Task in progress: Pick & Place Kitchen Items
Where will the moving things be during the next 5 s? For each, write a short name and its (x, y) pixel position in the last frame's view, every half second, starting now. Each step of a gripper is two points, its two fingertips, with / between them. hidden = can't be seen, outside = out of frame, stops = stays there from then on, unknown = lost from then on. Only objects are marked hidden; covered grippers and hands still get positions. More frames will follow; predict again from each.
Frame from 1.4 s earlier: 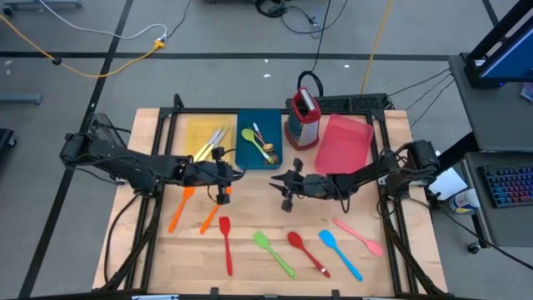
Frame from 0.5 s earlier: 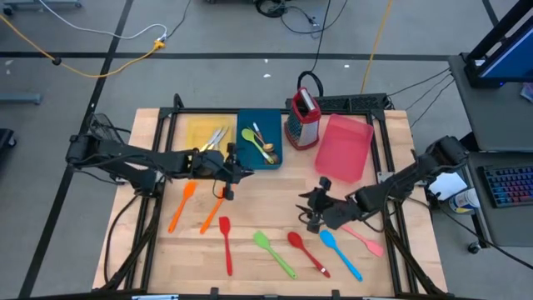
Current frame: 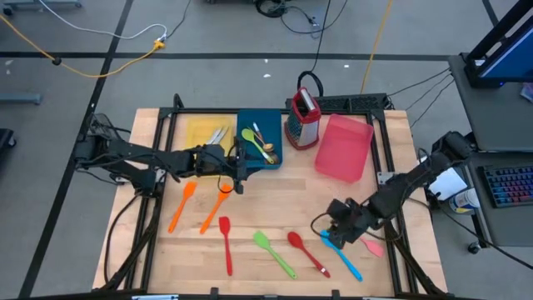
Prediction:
pink spatula: (361, 238) (361, 238) (361, 238) (361, 238) (359, 234) (349, 219) (340, 203) (341, 187) (344, 172) (347, 156) (348, 156)
robot's right gripper: (327, 232)/(331, 225) (346, 233)/(351, 226) (349, 229)/(352, 222) (352, 224)/(352, 223) (344, 219)/(345, 217) (336, 205)/(336, 203) (327, 194)/(328, 192) (326, 165)/(328, 163) (340, 137)/(342, 135) (341, 143)/(343, 142) (342, 143)/(345, 141)

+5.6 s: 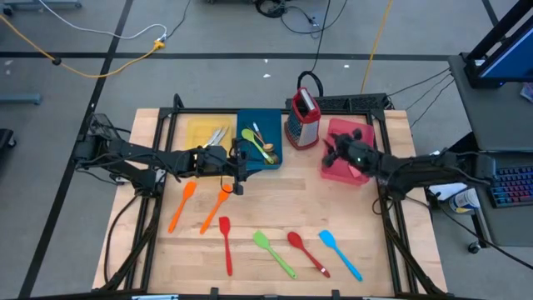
blue spatula: (340, 253) (340, 253) (340, 253) (340, 253) (340, 253) (340, 253) (340, 253) (331, 239) (323, 228) (314, 221) (310, 220)
robot's right gripper: (323, 138)/(328, 134) (310, 167)/(314, 161) (303, 203)/(305, 195) (337, 238)/(341, 233) (349, 274)/(355, 271) (351, 276)/(357, 273) (351, 269)/(355, 267) (340, 260)/(342, 259) (333, 239)/(334, 238) (322, 229)/(325, 226) (321, 229)/(325, 225)

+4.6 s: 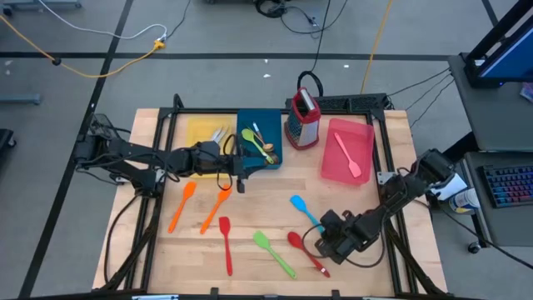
blue spatula: (312, 219) (310, 220) (307, 218) (306, 206) (308, 199) (311, 193) (317, 176) (332, 155) (345, 153) stops
robot's right gripper: (321, 232)/(324, 228) (321, 229)/(325, 225) (321, 222)/(324, 218) (320, 203)/(322, 201) (319, 201)/(321, 198) (318, 200)/(319, 198) (314, 183)/(316, 182) (337, 154)/(339, 153) (345, 155)/(347, 155) (340, 152)/(347, 150) (322, 144)/(327, 139)

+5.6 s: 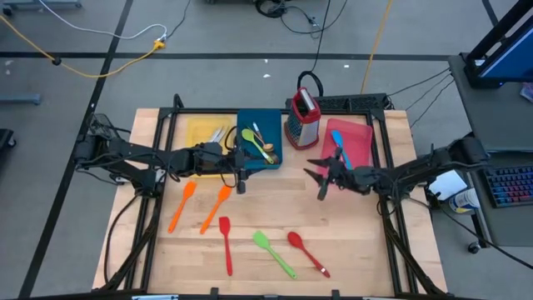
dark red spoon: (306, 253) (306, 253) (306, 253) (306, 253) (306, 253) (303, 252) (298, 235) (285, 187) (277, 157) (268, 142) (266, 133)
robot's left gripper: (265, 158)/(266, 167) (266, 164)/(266, 173) (263, 183)/(262, 191) (261, 193)/(259, 201) stops
robot's right gripper: (303, 168)/(307, 161) (289, 196)/(291, 188) (283, 216)/(284, 208) (294, 248)/(295, 241) (305, 257)/(306, 250) (299, 247)/(300, 242) (293, 232)/(294, 230) (275, 181)/(277, 180) (274, 149)/(275, 147) (260, 132)/(261, 130) (263, 129)/(264, 128)

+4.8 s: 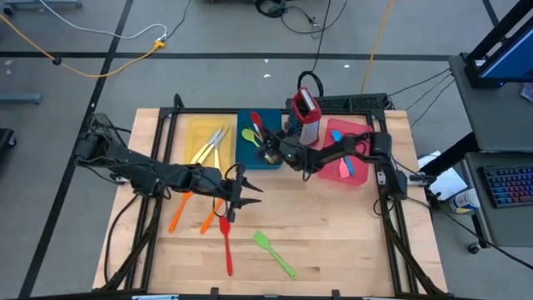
dark red spoon: (263, 133) (269, 134) (272, 135) (275, 135) stops
robot's left gripper: (263, 191)/(262, 199) (263, 191)/(261, 200) (261, 193)/(260, 201) (260, 200)/(258, 208) (242, 202)/(242, 209) (221, 193)/(224, 200) (216, 202)/(220, 208) (213, 206)/(219, 211) (216, 212)/(217, 212) stops
robot's right gripper: (261, 128)/(262, 127) (266, 130)/(267, 128) (267, 128)/(270, 126) (266, 127)/(271, 125) (259, 129)/(264, 126) (251, 144)/(255, 140) (248, 161)/(251, 156) (246, 164)/(250, 158) (239, 196)/(240, 190) (245, 196)/(247, 192) (246, 201)/(247, 197)

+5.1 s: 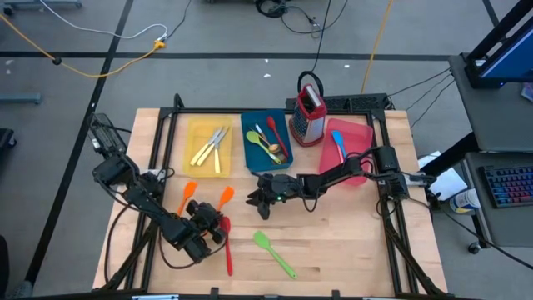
orange spatula: (218, 208) (215, 208) (215, 208) (214, 208) (214, 208) (219, 209) (225, 211) (230, 212) (233, 211) (236, 210) (238, 209)
robot's left gripper: (218, 212)/(220, 214) (210, 209)/(213, 214) (209, 216)/(212, 220) (204, 215)/(208, 220) (206, 217)/(209, 222) (210, 218)/(212, 220) (220, 220)/(221, 222) (223, 216)/(225, 219) (228, 216)/(230, 219) (234, 212)/(236, 216) (233, 213)/(235, 217)
robot's right gripper: (246, 201)/(247, 197) (246, 201)/(247, 197) (246, 201)/(247, 197) (246, 201)/(247, 197) (245, 201)/(247, 197) (245, 201)/(246, 197) (244, 200)/(246, 197) (250, 198)/(252, 195) (254, 193)/(258, 190) stops

